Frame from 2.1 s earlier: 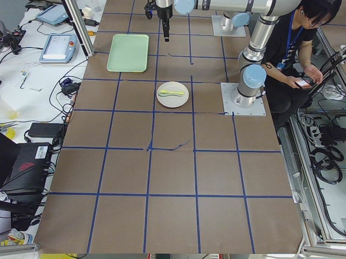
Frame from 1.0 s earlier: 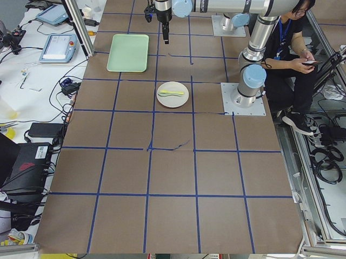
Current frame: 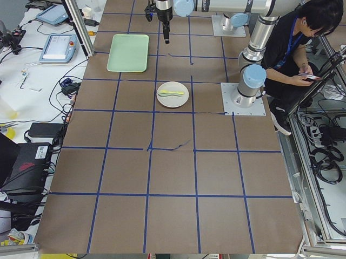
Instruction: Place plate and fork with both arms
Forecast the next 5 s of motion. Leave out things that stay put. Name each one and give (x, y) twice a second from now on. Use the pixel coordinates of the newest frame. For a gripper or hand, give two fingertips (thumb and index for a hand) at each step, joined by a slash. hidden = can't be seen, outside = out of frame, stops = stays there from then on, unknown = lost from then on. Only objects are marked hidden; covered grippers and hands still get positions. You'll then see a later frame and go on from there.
white round plate: (172, 94) (172, 94) (172, 94) (172, 94) (172, 94) (172, 94) (172, 94) (160, 79) (147, 64) (136, 53) (131, 49)
hand on the left: (308, 78)/(313, 83) (305, 91)/(308, 96) (302, 104)/(303, 109) (299, 117)/(297, 122) stops
robot's left gripper: (167, 43)/(167, 33) (167, 45)/(166, 34) (164, 68)/(163, 56) (168, 99)/(166, 86) (171, 110)/(170, 98) (172, 112)/(171, 102) (170, 107)/(170, 105) (160, 97)/(160, 96) (143, 71)/(143, 70) (131, 58)/(131, 57) (128, 59)/(128, 58)

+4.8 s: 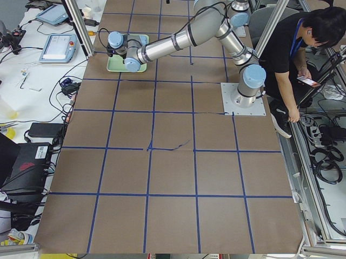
robot's left gripper: (128, 58)/(128, 57) (129, 60)/(129, 59) (129, 59)/(129, 56) (125, 67)/(128, 56) (130, 72)/(134, 61) (131, 73)/(135, 61) (131, 74)/(135, 63) stops
robot's right gripper: (168, 3)/outside (168, 3)/outside (165, 4)/outside (148, 12)/(149, 5) (132, 28)/(134, 24) (129, 42)/(131, 38) (127, 45)/(129, 41) (127, 49)/(129, 45) stops

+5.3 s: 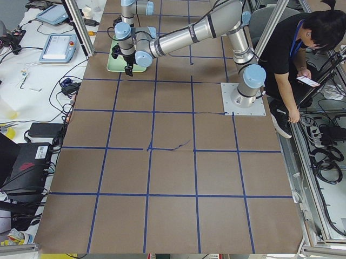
hand on the left: (298, 118)/(296, 122) (298, 118)/(296, 122) (298, 118)/(296, 122) (300, 117)/(297, 122) (301, 117)/(299, 122) (302, 110)/(301, 116) (301, 92)/(304, 100) (301, 77)/(306, 86) stops
robot's left gripper: (132, 76)/(136, 64) (132, 76)/(136, 65) (132, 76)/(136, 65) (131, 75)/(135, 64) (131, 74)/(135, 62) (132, 73)/(136, 62) (133, 73)/(137, 62) (143, 66)/(144, 55) (158, 54)/(157, 44) (160, 50)/(159, 39) (159, 44)/(158, 33)
robot's right gripper: (128, 49)/(129, 45) (128, 47)/(129, 46) (129, 41)/(129, 40) (131, 32)/(131, 30) (133, 37)/(133, 36) (131, 39)/(131, 38) (131, 38)/(131, 32) (143, 24)/(143, 16) (158, 10)/(158, 2) (167, 1)/outside (167, 1)/outside

